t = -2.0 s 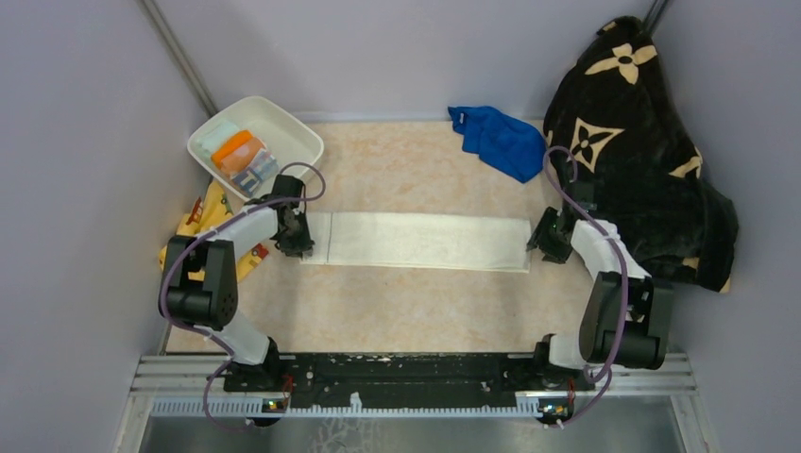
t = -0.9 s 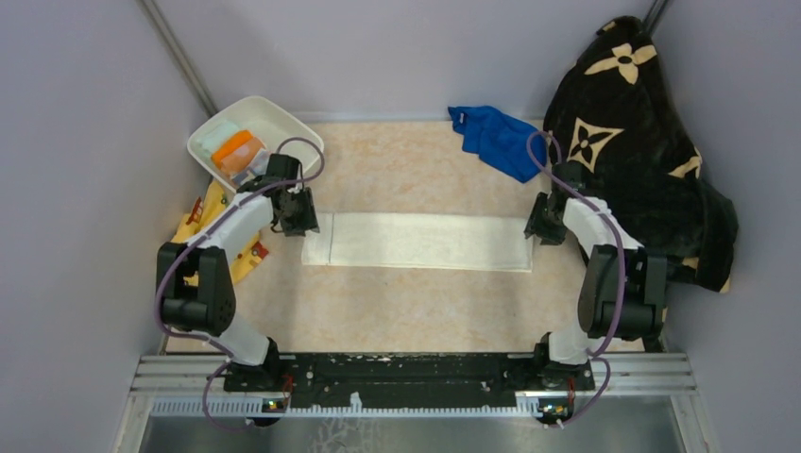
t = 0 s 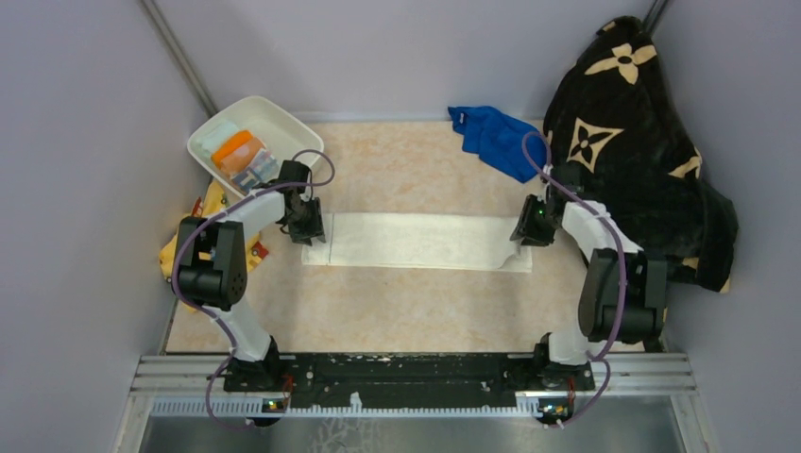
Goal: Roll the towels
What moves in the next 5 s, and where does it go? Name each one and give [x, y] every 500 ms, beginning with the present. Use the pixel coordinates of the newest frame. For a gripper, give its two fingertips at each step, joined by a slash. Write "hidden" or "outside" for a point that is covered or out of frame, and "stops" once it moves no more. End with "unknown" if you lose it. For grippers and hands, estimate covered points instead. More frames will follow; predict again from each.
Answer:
white towel: [417, 240] [417, 240] [417, 240] [417, 240] [448, 235] [463, 235] [439, 244] stops
robot's left gripper: [312, 242]/[323, 240] [312, 242]/[323, 240] [312, 242]/[323, 240] [312, 243]/[323, 240] [309, 244]/[324, 240] [327, 246]/[341, 240] [355, 255]/[366, 248] [373, 257]/[379, 253] [377, 257]/[379, 255] [362, 260]/[372, 254] [375, 257]/[387, 251]
robot's right gripper: [512, 239]/[522, 243] [525, 240]/[536, 244] [525, 253]/[537, 257] [522, 256]/[527, 257] [549, 245]/[550, 245] [542, 182]/[543, 182] [431, 230]/[432, 230] [403, 243]/[405, 242] [396, 266]/[398, 265] [406, 246]/[419, 242] [469, 235]/[484, 239]

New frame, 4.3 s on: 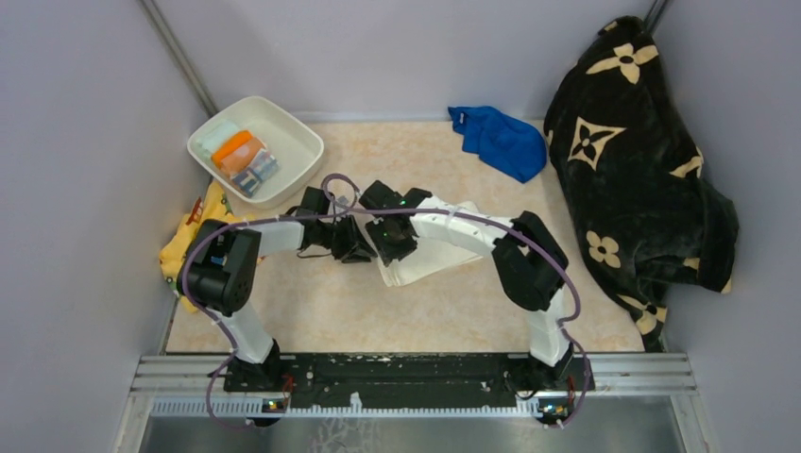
white towel: [433, 243] [433, 243] [433, 243] [430, 243] [425, 245] [420, 246] [417, 247] [409, 248] [394, 250] [392, 246] [404, 236]
robot's left gripper: [371, 258]/[376, 255] [368, 259]/[381, 253] [380, 259]/[392, 254] [384, 258]/[384, 258] [377, 259]/[377, 259] [356, 257]/[370, 251] [370, 234]/[377, 231] [364, 225]/[374, 219] [353, 214]/[372, 208] [338, 247]/[357, 240] [375, 199]/[394, 196]
robot's right gripper: [387, 263]/[399, 257] [461, 235]/[475, 237] [469, 230]/[483, 233] [465, 231]/[479, 234] [467, 244]/[477, 250] [463, 220]/[471, 226] [443, 206]/[451, 213] [444, 234]/[452, 240] [423, 260]/[436, 259] [429, 261]/[440, 259] [422, 270]/[435, 268]

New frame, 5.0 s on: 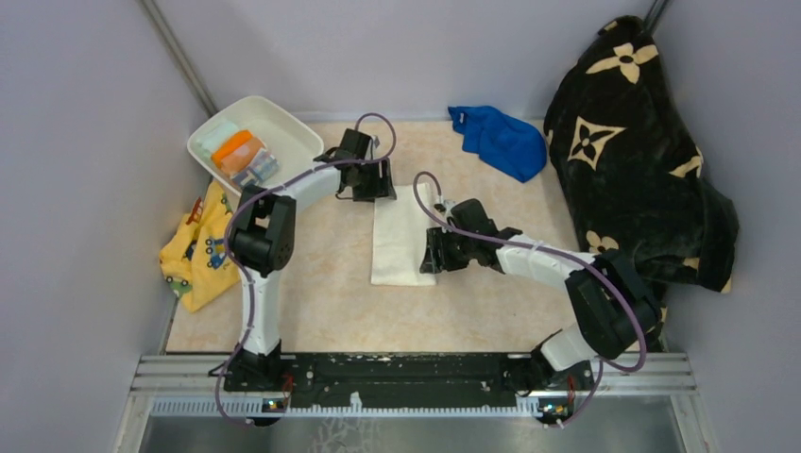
white towel: [404, 235] [404, 236] [402, 237] [395, 237] [393, 237] [393, 237] [393, 238] [392, 242] stops
robot's left gripper: [375, 199]/[394, 197] [365, 235]/[380, 233] [379, 283]/[383, 282] [351, 270]/[365, 266] [324, 274]/[343, 261] [324, 284]/[342, 269] [330, 283]/[345, 265] [346, 284]/[357, 270] [355, 271]/[355, 271] stops
robot's right gripper: [421, 269]/[435, 267] [408, 262]/[418, 262] [413, 276]/[422, 276] [397, 275]/[409, 268] [393, 297]/[401, 281] [391, 284]/[393, 280] [381, 287]/[382, 286] [377, 288]/[377, 287] [376, 282]/[381, 277] [369, 294]/[378, 280] [369, 295]/[375, 284]

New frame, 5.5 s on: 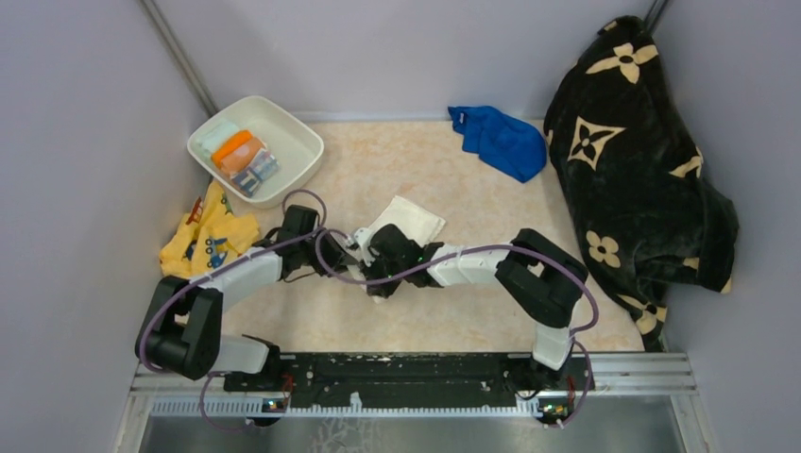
robot's left gripper: [352, 265]/[356, 261] [340, 263]/[351, 251] [340, 262]/[351, 250] [350, 260]/[352, 257] [350, 260]/[352, 258] [352, 260]/[354, 258] [351, 260]/[354, 258] [351, 260]/[355, 257] [352, 259]/[358, 253] [341, 259]/[356, 246] [320, 264]/[340, 246]
robot's right gripper: [369, 291]/[370, 290] [372, 290]/[373, 290] [375, 290]/[375, 290] [374, 288]/[375, 288] [377, 278]/[381, 278] [357, 290]/[364, 283] [370, 290]/[378, 281] [379, 285]/[387, 276] [379, 292]/[387, 280] [382, 284]/[382, 283] [373, 297]/[374, 297]

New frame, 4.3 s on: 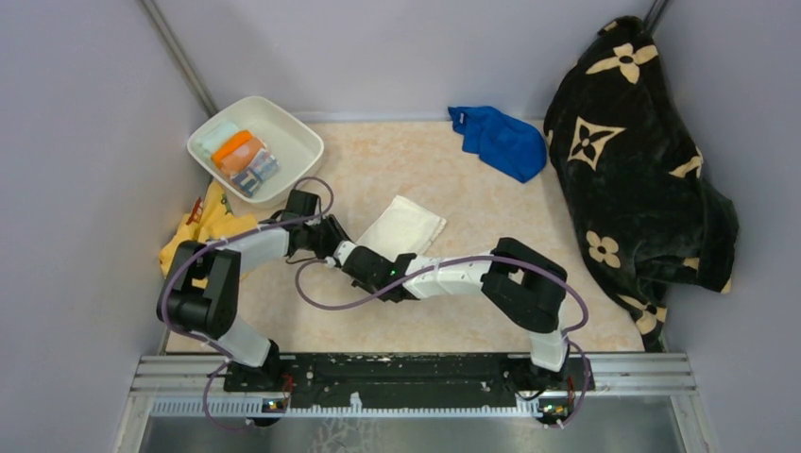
robot's left gripper: [350, 259]/[359, 250] [318, 255]/[339, 239] [331, 283]/[349, 264] [350, 275]/[360, 266] [351, 270]/[358, 264] [337, 278]/[352, 266] [358, 267]/[361, 264] [363, 264]/[365, 262] stops

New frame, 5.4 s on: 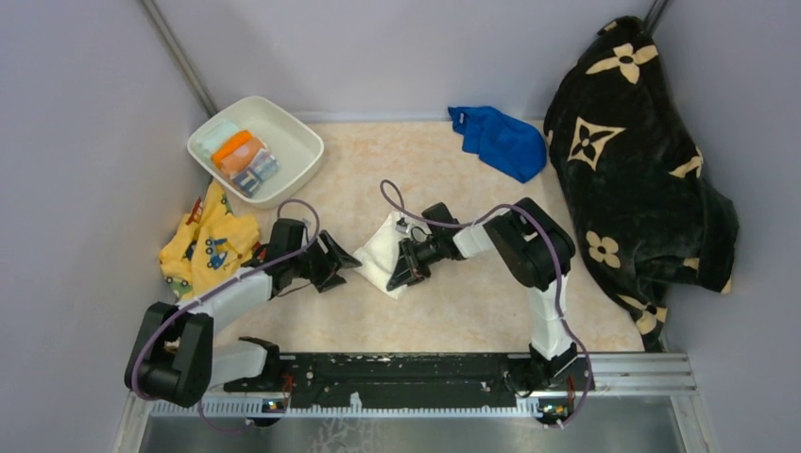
white towel: [396, 255] [396, 254] [397, 253] [397, 253] [397, 253] [397, 253] [382, 265] [381, 270] stops
robot's left gripper: [346, 279]/[360, 263] [358, 273]/[367, 261] [362, 269]/[364, 265] [361, 268]/[363, 265] [361, 268]/[363, 265] [360, 268]/[363, 264] [335, 267]/[352, 252] [331, 287]/[349, 270] [350, 283]/[359, 274] stops
robot's right gripper: [390, 289]/[391, 289] [389, 289]/[390, 289] [392, 277]/[400, 278] [376, 288]/[388, 274] [386, 291]/[396, 275] [391, 282]/[395, 277] [377, 292]/[379, 291] [376, 300]/[377, 300] [378, 300]/[379, 300] [378, 291]/[390, 282] [367, 301]/[380, 287]

